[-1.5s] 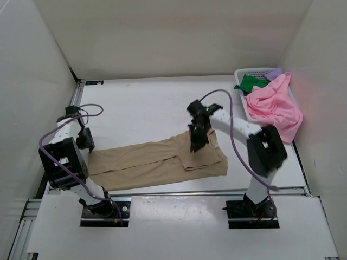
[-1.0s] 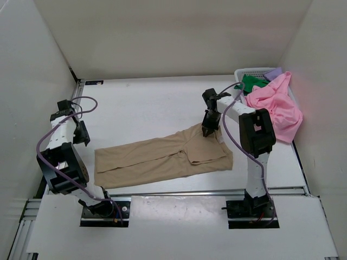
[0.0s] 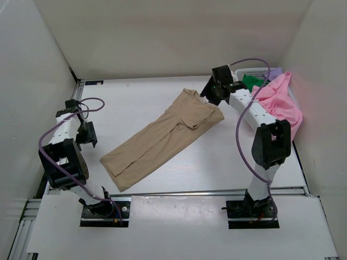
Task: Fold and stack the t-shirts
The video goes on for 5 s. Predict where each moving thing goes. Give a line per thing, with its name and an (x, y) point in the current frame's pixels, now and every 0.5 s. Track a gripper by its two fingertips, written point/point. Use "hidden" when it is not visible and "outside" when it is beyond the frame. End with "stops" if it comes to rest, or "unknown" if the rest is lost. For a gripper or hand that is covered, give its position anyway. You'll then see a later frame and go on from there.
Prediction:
tan t-shirt: (162, 140) (163, 132) (165, 124) (165, 123) (165, 123) (165, 124) (164, 125) (164, 126) (166, 128) (168, 131) (170, 133)
robot's left gripper: (82, 150)/(94, 146) (86, 152)/(99, 150) (97, 148)/(110, 147) (102, 141)/(119, 142) (118, 159)/(132, 164) (121, 161)/(134, 165) (127, 166)/(129, 166) (118, 167)/(130, 170) (114, 168)/(126, 171) (132, 155)/(143, 161) (136, 171)/(147, 173)
robot's right gripper: (201, 97)/(209, 101) (208, 119)/(209, 120) (190, 84)/(196, 93) (196, 125)/(209, 132) (174, 170)/(188, 176) (159, 167)/(166, 172) (175, 177)/(175, 177) (157, 173)/(166, 177) (171, 183)/(171, 183) (180, 186)/(188, 188) (178, 185)/(186, 188)

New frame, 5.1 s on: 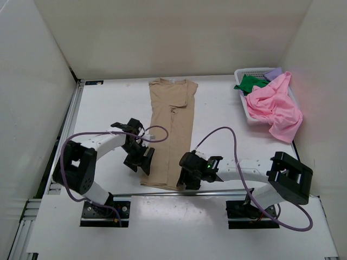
tan t-shirt: (170, 134) (171, 134) (172, 134) (172, 134) (172, 130) (173, 123) (174, 115) (174, 112) stops
robot's left gripper: (138, 171)/(149, 174) (141, 176)/(141, 176) (139, 177)/(140, 177) (144, 178)/(154, 182) (147, 180)/(147, 180) (150, 175)/(150, 175) (153, 128)/(153, 128) (155, 113)/(155, 113) (141, 102)/(150, 102) (168, 110)/(177, 114) (167, 108)/(176, 113)
robot's right gripper: (177, 185)/(185, 187) (179, 186)/(179, 186) (186, 187)/(186, 187) (185, 186)/(185, 186) (188, 187)/(188, 187) (187, 175)/(187, 175) (195, 125)/(195, 125) (194, 109)/(194, 109) (197, 103)/(202, 107) (190, 129)/(199, 134) (190, 134)/(193, 136)

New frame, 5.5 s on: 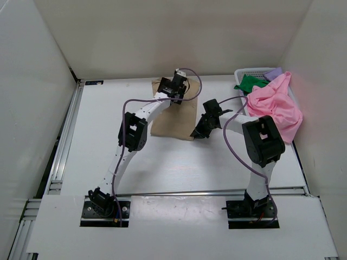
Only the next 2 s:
robot's left gripper: (160, 94)/(173, 99) (130, 101)/(146, 104) (142, 127)/(153, 128) (147, 133)/(157, 133) (152, 133)/(152, 133)

